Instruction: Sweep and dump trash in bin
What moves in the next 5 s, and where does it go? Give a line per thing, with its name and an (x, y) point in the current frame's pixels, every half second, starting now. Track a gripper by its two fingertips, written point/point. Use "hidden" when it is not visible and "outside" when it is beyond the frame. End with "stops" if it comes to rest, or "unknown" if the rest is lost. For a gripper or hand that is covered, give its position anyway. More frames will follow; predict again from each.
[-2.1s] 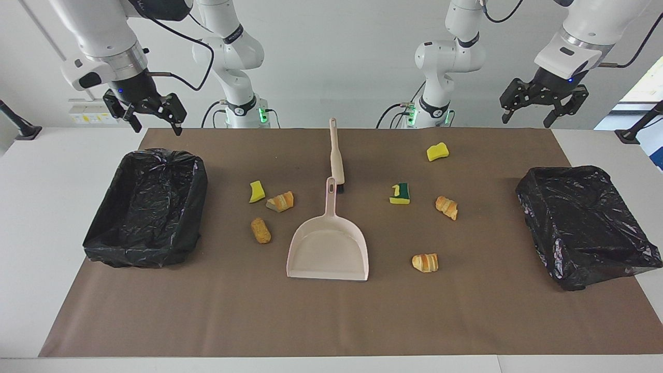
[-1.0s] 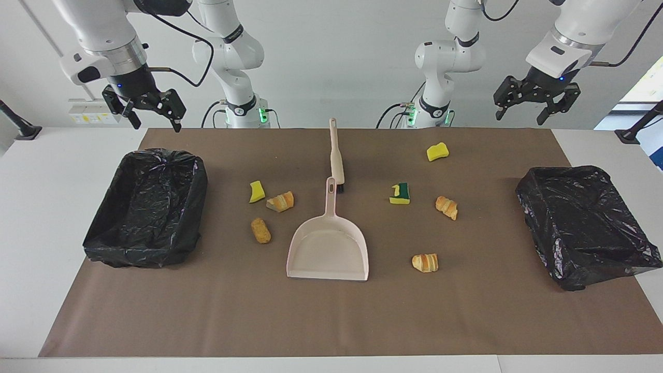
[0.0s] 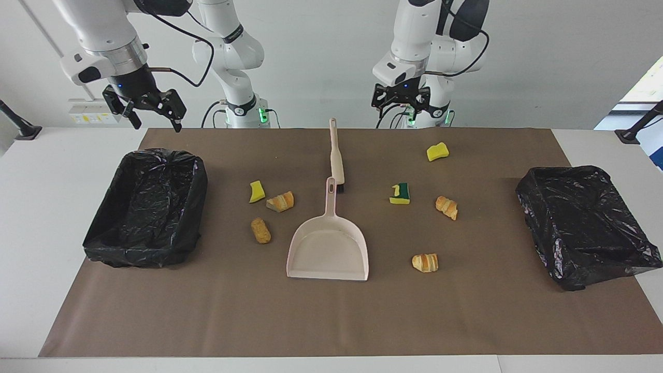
beige hand brush: (337, 161) (337, 161) (337, 161) (337, 161) (335, 161) (368, 157) (419, 141) (451, 138) (463, 137) (452, 150) (433, 166)
pale pink dustpan: (328, 242) (328, 242) (328, 242) (328, 242) (328, 242) (328, 242) (328, 242) (328, 242) (327, 243) (319, 237) (313, 222)
yellow sponge piece: (437, 151) (437, 151) (437, 151) (437, 151) (437, 151) (437, 151) (437, 151) (437, 151) (437, 151) (426, 157) (409, 166)
robot's left gripper: (383, 117)/(414, 119) (338, 123)/(364, 125) (320, 128)/(344, 132) (323, 133)/(342, 136) (335, 136)/(342, 137) (376, 128)/(383, 129) (428, 107)/(436, 109) (438, 107)/(446, 106) (438, 111)/(444, 107) (425, 132)/(429, 127) (402, 152)/(407, 147)
robot's right gripper: (140, 127)/(178, 130) (140, 127)/(178, 130) (157, 131)/(195, 132) (229, 182)/(263, 186) (286, 202)/(316, 207) (312, 210)/(341, 214) (317, 204)/(346, 208) (320, 196)/(344, 198) (325, 196)/(336, 197) (316, 197)/(326, 196) (282, 178)/(292, 174)

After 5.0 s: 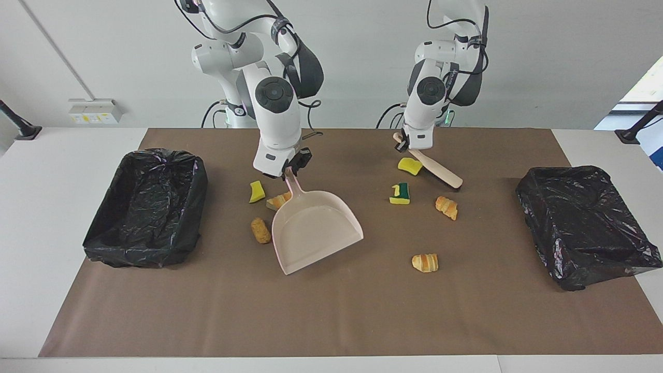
beige hand brush: (433, 166) (430, 171) (431, 156) (414, 159) (404, 175) (419, 177) (448, 189) (463, 197) (437, 198) (385, 195) (352, 186)
pale pink dustpan: (313, 224) (313, 202) (323, 182) (324, 188) stops
yellow sponge piece: (409, 166) (409, 166) (409, 166) (406, 172) (395, 192) (394, 192) (394, 192) (394, 192) (394, 192) (362, 183) (347, 178)
green and yellow sponge piece: (400, 194) (400, 194) (400, 194) (398, 195) (388, 208) (387, 208) (387, 208) (387, 208) (387, 208) (360, 212) (340, 219)
small golden croissant: (446, 207) (446, 207) (446, 207) (446, 207) (446, 207) (446, 207) (446, 207) (446, 207) (426, 204) (372, 203) (338, 199)
robot's left gripper: (404, 150)/(408, 145) (403, 154)/(408, 149) (398, 138)/(403, 132) (383, 151)/(386, 145) (373, 165)/(377, 159) (389, 156)/(395, 152) (432, 161)/(439, 158) (445, 166)/(453, 164) (425, 168)/(432, 166) (370, 167)/(377, 167) (332, 155)/(339, 155)
robot's right gripper: (285, 178)/(294, 175) (268, 170)/(274, 164) (278, 164)/(282, 157) (277, 178)/(280, 171) stops

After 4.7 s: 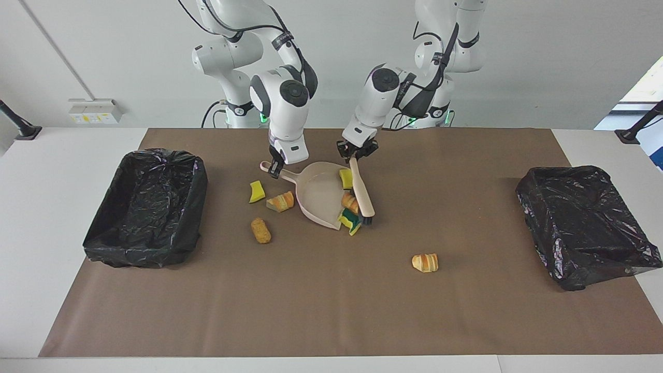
beige hand brush: (360, 190) (343, 182) (379, 198) (429, 221) (455, 257) (417, 244) (379, 220) (353, 191) (355, 177) (378, 167) (383, 153)
yellow sponge piece: (348, 178) (345, 178) (351, 182) (350, 181) (350, 181) (351, 181) (351, 181) (343, 179) (333, 174) stops
green and yellow sponge piece: (350, 221) (331, 217) (361, 232) (362, 232) (362, 232) (357, 230) (340, 220) (315, 205) (312, 202) stops
small golden croissant: (350, 203) (325, 195) (326, 195) (324, 193) (324, 193) (326, 193) (326, 193) (323, 190) (318, 185) stops
striped croissant piece: (425, 263) (425, 263) (425, 263) (425, 263) (425, 263) (395, 247) (362, 224) (336, 201) (330, 197) stops
robot's left gripper: (346, 162)/(353, 162) (334, 153)/(342, 153) (369, 162)/(377, 162) (427, 187)/(436, 188) (452, 219)/(461, 220) (436, 219)/(444, 222) (397, 192)/(404, 196) (361, 157)/(368, 161) (354, 147)/(362, 148) (381, 131)/(389, 131) (374, 121)/(382, 120)

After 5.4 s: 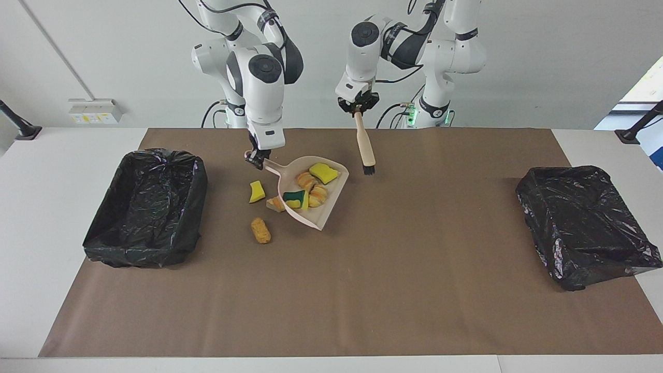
beige hand brush: (365, 142) (352, 138) stops
pale pink dustpan: (308, 188) (243, 178) (156, 169) (121, 172) (94, 179) (86, 184) (83, 183) (79, 182) (75, 173) (100, 178) (143, 194)
yellow sponge piece: (324, 172) (264, 160) (185, 152) (147, 156) (120, 162) (126, 172) (145, 184) (141, 187) (144, 186) hidden hidden
green and yellow sponge piece: (295, 199) (227, 189) (137, 180) (107, 186) (84, 194) (87, 203) (90, 203) (132, 211) (152, 213) hidden hidden
small golden croissant: (307, 182) (245, 170) (163, 162) (126, 166) (99, 172) (99, 180) (100, 180) (116, 186) (133, 188) hidden hidden
striped croissant piece: (317, 196) (251, 186) (165, 178) (135, 181) (113, 187) (116, 195) (118, 195) (134, 198) (145, 197) hidden hidden
robot's left gripper: (352, 116)/(359, 115) (339, 114)/(346, 114) (341, 118)/(348, 117) (337, 119)/(357, 120) (372, 121)/(401, 126) (460, 112)/(496, 117) (475, 111)/(513, 116) (485, 109)/(523, 113) stops
robot's right gripper: (259, 168)/(265, 161) (191, 152)/(199, 145) (109, 143)/(118, 135) (42, 154)/(51, 146) (22, 160)/(29, 151) (10, 170)/(15, 160) (7, 170)/(11, 160) (3, 169)/(7, 159) outside (13, 130)/(22, 122) (86, 145)/(98, 140)

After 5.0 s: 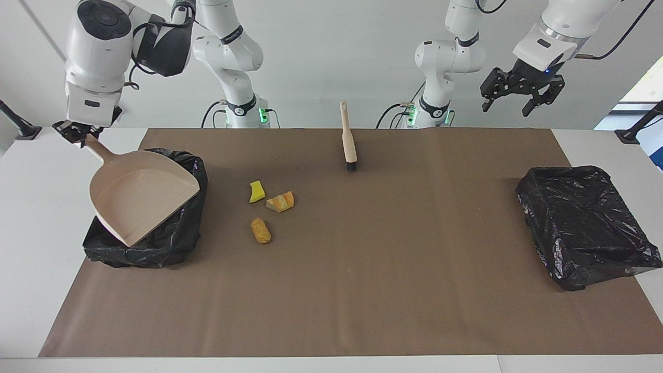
pale pink dustpan: (139, 192) (203, 221) (268, 235) (323, 235) (361, 239) (366, 241) stops
robot's right gripper: (81, 145)/(93, 139) (172, 172)/(184, 169) (254, 180)/(265, 179) (320, 188)/(329, 187) (352, 193)/(361, 192) (352, 197)/(362, 196) (335, 195)/(363, 193) (301, 168)/(332, 167) (315, 132)/(344, 128) (326, 115)/(351, 112) (329, 120)/(352, 117)

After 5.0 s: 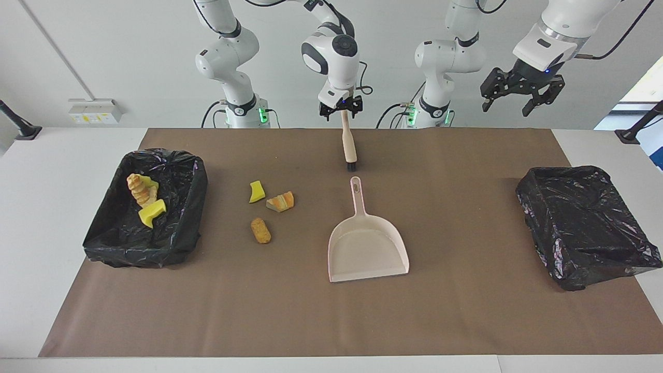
beige hand brush: (349, 140) (349, 140) (350, 140) (348, 144) (327, 150) (284, 169) (238, 199) (242, 207) (246, 215) (242, 195) (254, 190)
brown oblong bread roll: (261, 230) (261, 230) (261, 230) (261, 230) (261, 230) (261, 230) (261, 230) (269, 231) (277, 233) stops
robot's right gripper: (329, 119)/(352, 117) (331, 117)/(354, 115) (337, 118)/(348, 117) (344, 121)/(351, 120) (328, 123)/(335, 123) (274, 143)/(282, 145) (239, 167)/(246, 168) (258, 189)/(266, 189) (254, 180)/(262, 181) (250, 146)/(257, 149) (266, 147)/(273, 150)

